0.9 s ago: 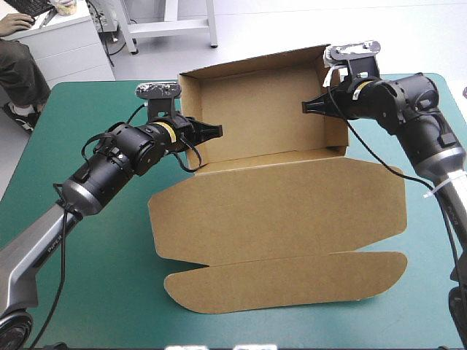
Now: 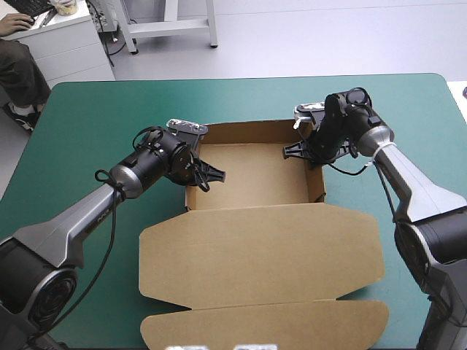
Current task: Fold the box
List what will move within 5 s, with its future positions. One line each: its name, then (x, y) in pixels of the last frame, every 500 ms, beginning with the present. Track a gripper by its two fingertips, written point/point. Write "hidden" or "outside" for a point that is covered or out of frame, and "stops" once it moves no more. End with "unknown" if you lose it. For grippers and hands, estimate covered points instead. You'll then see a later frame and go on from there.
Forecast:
brown cardboard box: (261, 240) (261, 240) (261, 239) (260, 239) (260, 239) (269, 238) (279, 236) (300, 231) (369, 209) (397, 203) (398, 205)
left gripper: (188, 169)/(196, 170) (179, 159)/(192, 162) (170, 149)/(189, 153) (149, 161)/(171, 167) (109, 208)/(129, 216) (93, 230)/(112, 237) (81, 245)/(101, 251) (72, 258)/(92, 262) stops
right gripper: (306, 151)/(314, 149) (305, 144)/(317, 141) (303, 138)/(320, 133) (301, 134)/(321, 129) (298, 137)/(317, 132) (299, 140)/(316, 136) (302, 143)/(314, 139) (304, 145)/(313, 142) outside outside outside

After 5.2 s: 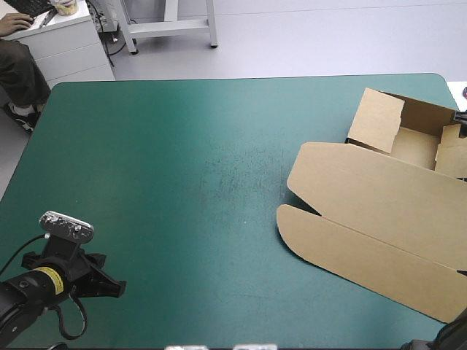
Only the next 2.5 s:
left gripper: (72, 258)/(92, 262) (70, 257)/(90, 261) (83, 260)/(101, 265) (92, 264)/(108, 270) (88, 266)/(104, 273) (86, 271)/(102, 279)
right gripper: outside outside outside (417, 190)/(436, 187) (389, 257)/(407, 251) (372, 284)/(388, 275)

